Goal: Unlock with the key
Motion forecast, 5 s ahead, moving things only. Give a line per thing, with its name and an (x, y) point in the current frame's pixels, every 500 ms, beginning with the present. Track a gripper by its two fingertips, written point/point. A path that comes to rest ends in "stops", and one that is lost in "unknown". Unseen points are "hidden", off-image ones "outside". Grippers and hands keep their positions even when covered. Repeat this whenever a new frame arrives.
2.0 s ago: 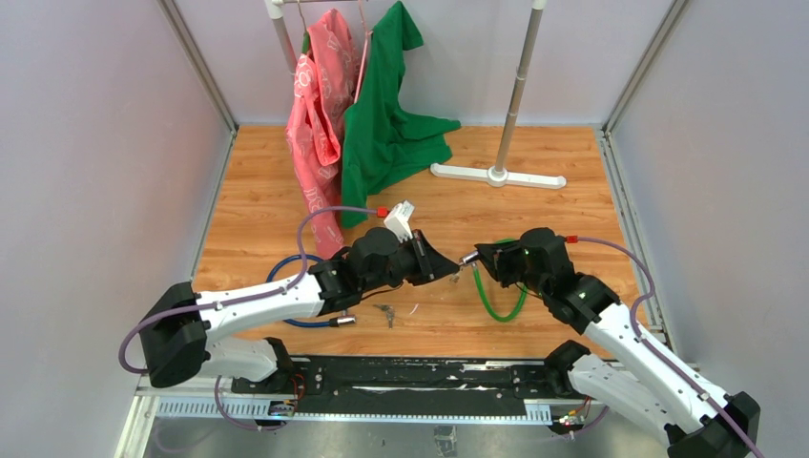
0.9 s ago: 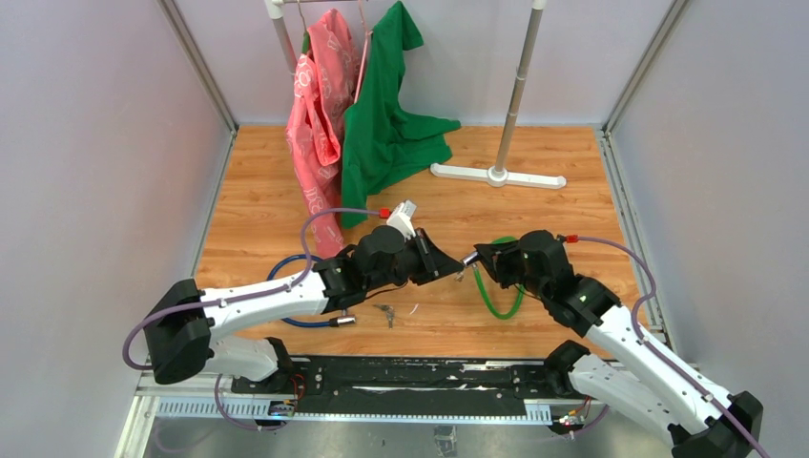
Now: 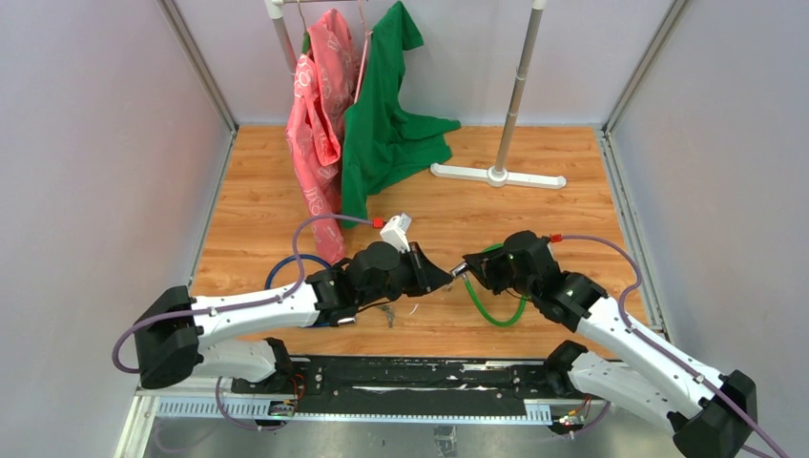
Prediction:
green cable lock: (494, 283) (492, 288) (490, 293) (487, 294) (484, 292) (478, 287) (475, 281) stops
small metal keys on a ring: (449, 283) (447, 286) (444, 288) (439, 287) hidden (429, 278) (431, 278) (427, 275) (425, 277) (427, 281) (434, 288)
robot's left gripper: (450, 275)/(450, 275) (448, 279)/(448, 279) (445, 286)/(445, 286) (440, 284)/(440, 284) (437, 282)/(437, 282) (430, 277)/(430, 277) (432, 277)/(432, 277) (429, 273)/(429, 273) (425, 263)/(426, 272) (407, 249)/(419, 282) (399, 224)/(422, 252)
robot's right gripper: (465, 259)/(467, 265) (463, 264)/(465, 269) (460, 270)/(462, 276) (456, 269)/(459, 275) (453, 267)/(456, 273) (449, 262)/(452, 268) (451, 264)/(455, 270) (448, 263)/(451, 269) (446, 261)/(449, 267) (452, 267)/(455, 274) (457, 267)/(461, 273)

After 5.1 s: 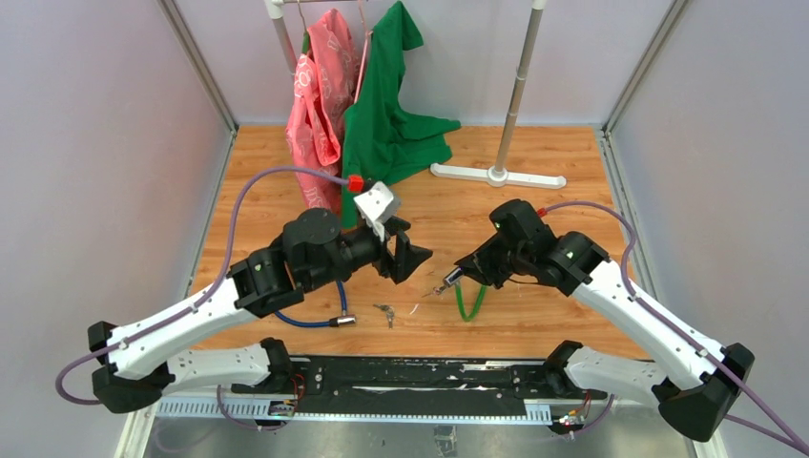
green cable lock: (473, 278) (479, 268) (480, 265) (468, 267) (454, 270) (441, 273) (435, 272) (433, 270) (432, 269) (433, 264) (435, 255)
small metal keys on a ring: (436, 290) (450, 288) (450, 286) (437, 295) (422, 303) (408, 311) (406, 306) (402, 304) (402, 301) (405, 298) (406, 291)
robot's left gripper: (410, 226)/(432, 250) (436, 250)/(453, 264) (452, 262)/(466, 271) (464, 274)/(470, 277) (456, 281)/(462, 283) (418, 297)/(423, 300) (411, 295)/(416, 297) (411, 291)/(417, 292) (414, 287)/(420, 289) (416, 286)/(422, 287) (417, 271)/(423, 273)
robot's right gripper: (459, 264)/(463, 270) (466, 257)/(470, 262) (468, 254)/(472, 259) (468, 253)/(473, 258) (476, 243)/(498, 267) (472, 264)/(497, 261) (447, 281)/(465, 261) (435, 301)/(447, 271) (416, 306)/(424, 279) (417, 290)/(417, 288) (424, 291)/(425, 290)

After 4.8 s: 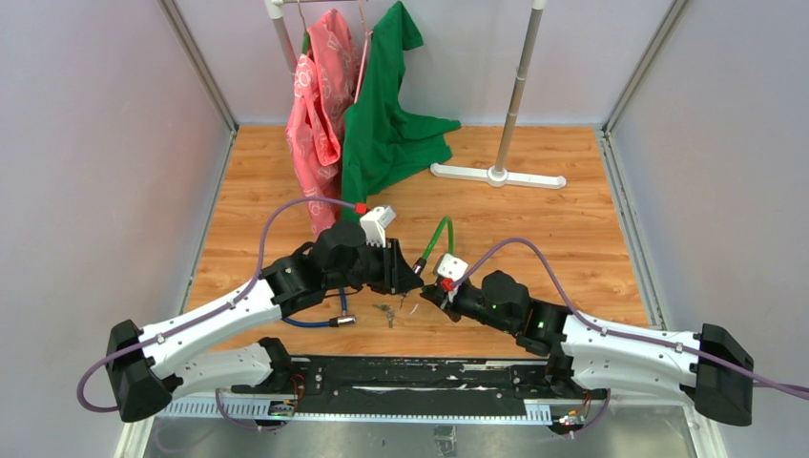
green cable lock: (434, 258) (436, 251) (436, 254) (445, 248) (455, 242) (464, 235) (468, 234) (468, 226) stops
small metal keys on a ring: (406, 295) (406, 286) (392, 290) (398, 273) (406, 258) (417, 246) (420, 243) (419, 242) (416, 247) stops
robot's left gripper: (416, 280)/(422, 282) (417, 269)/(423, 270) (405, 273)/(411, 275) (405, 264)/(412, 265) (412, 243)/(419, 243) (422, 235)/(429, 235) (425, 229)/(432, 229) (420, 226)/(427, 224) (406, 236)/(421, 231) (387, 235)/(421, 229) (319, 254)/(358, 251)
robot's right gripper: (422, 290)/(422, 289) (428, 290)/(429, 289) (441, 291)/(442, 290) (453, 288)/(454, 287) (457, 261)/(458, 261) (447, 263)/(450, 261) (452, 265)/(469, 255) (469, 260)/(487, 253) (469, 258)/(492, 251) (470, 258)/(492, 251) (464, 262)/(485, 253)

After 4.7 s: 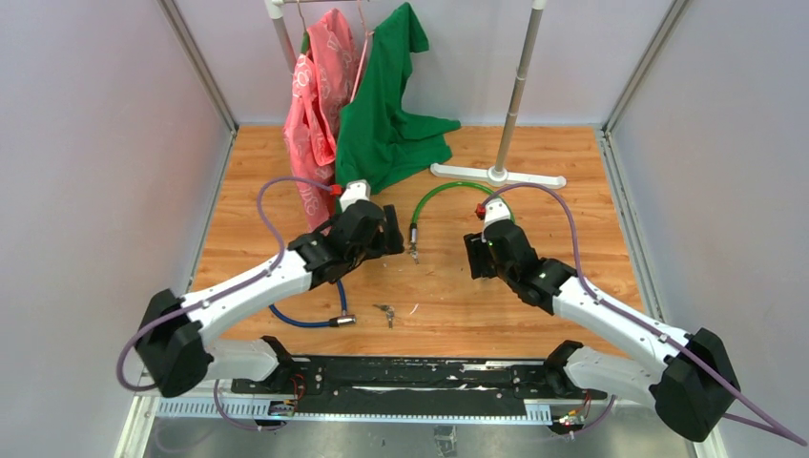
blue cable lock: (307, 292) (307, 292) (307, 292) (308, 292) (312, 292) (312, 296) (316, 308) (341, 300) (383, 281) (420, 264) (446, 258)
robot's left gripper: (365, 243)/(400, 237) (307, 265)/(346, 260) (314, 293)/(345, 288) (328, 304)/(351, 301) (346, 293)/(352, 292) (342, 304)/(346, 304) (346, 317)/(349, 316) (363, 308)/(367, 309) (399, 291)/(402, 292) (444, 268)/(447, 271) (461, 290)/(463, 294)
robot's right gripper: (470, 258)/(492, 250) (454, 265)/(475, 255) (440, 284)/(459, 272) (445, 285)/(464, 274) (437, 296)/(452, 283) (433, 304)/(444, 293) (431, 301)/(441, 292) (443, 301)/(453, 293) (476, 285)/(487, 281) (491, 283)/(502, 280) (500, 281)/(511, 278)

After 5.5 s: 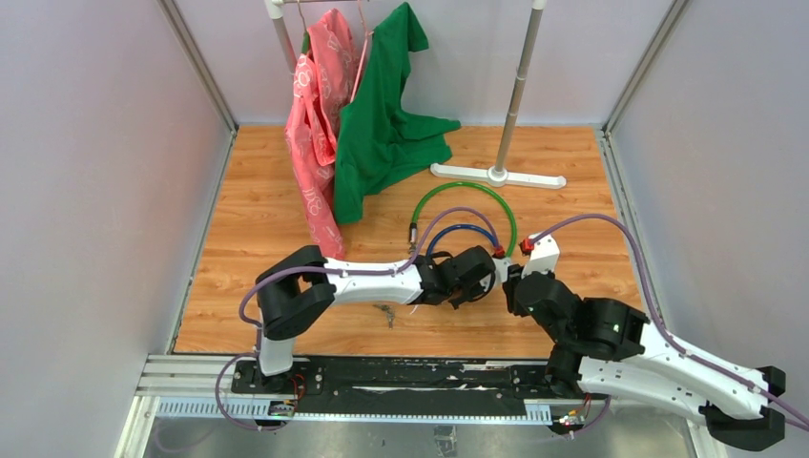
robot's left gripper: (464, 287)/(466, 291) (452, 286)/(460, 303) (435, 263)/(455, 286) (358, 282)/(385, 297) (325, 269)/(358, 279) (305, 259)/(344, 268) (287, 253)/(328, 256) (282, 251)/(324, 253) (278, 251)/(320, 252) (277, 251)/(319, 252) (284, 251)/(323, 255)
robot's right gripper: (504, 283)/(516, 280) (502, 283)/(514, 280) (493, 281)/(506, 277) (453, 298)/(464, 291) (413, 331)/(420, 317) (399, 323)/(401, 308) (391, 324)/(390, 310) (381, 318)/(381, 307) (380, 307)/(380, 305) (382, 300)/(382, 300) (386, 284)/(386, 284)

